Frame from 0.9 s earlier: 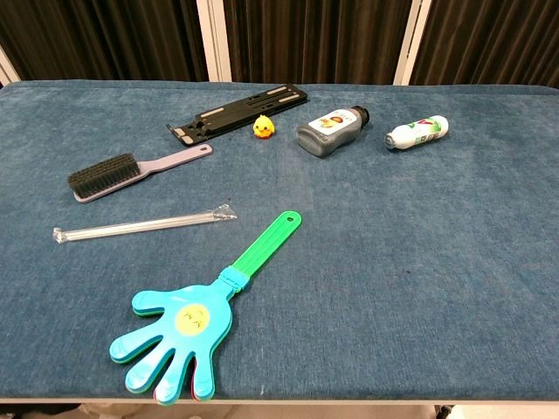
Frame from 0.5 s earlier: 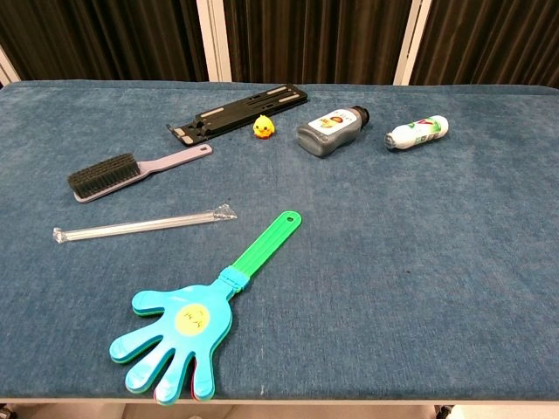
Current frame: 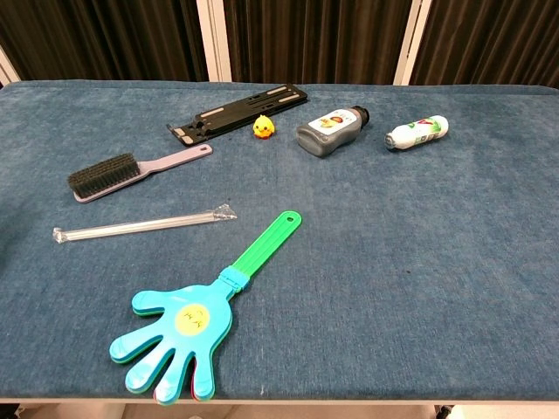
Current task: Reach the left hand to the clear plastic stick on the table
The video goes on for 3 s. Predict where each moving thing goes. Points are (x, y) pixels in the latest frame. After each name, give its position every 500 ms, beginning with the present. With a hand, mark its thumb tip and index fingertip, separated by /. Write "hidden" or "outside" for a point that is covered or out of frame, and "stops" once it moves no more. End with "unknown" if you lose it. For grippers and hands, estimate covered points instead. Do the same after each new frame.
clear plastic stick: (146, 225) (146, 225) (146, 225) (146, 225) (146, 226) (146, 219) (113, 159)
left robot hand: outside (46, 230)/(92, 166) (100, 240)/(129, 195) (137, 243)/(153, 214) (148, 237)/(155, 219) (147, 226)/(151, 214) (115, 165)/(119, 153)

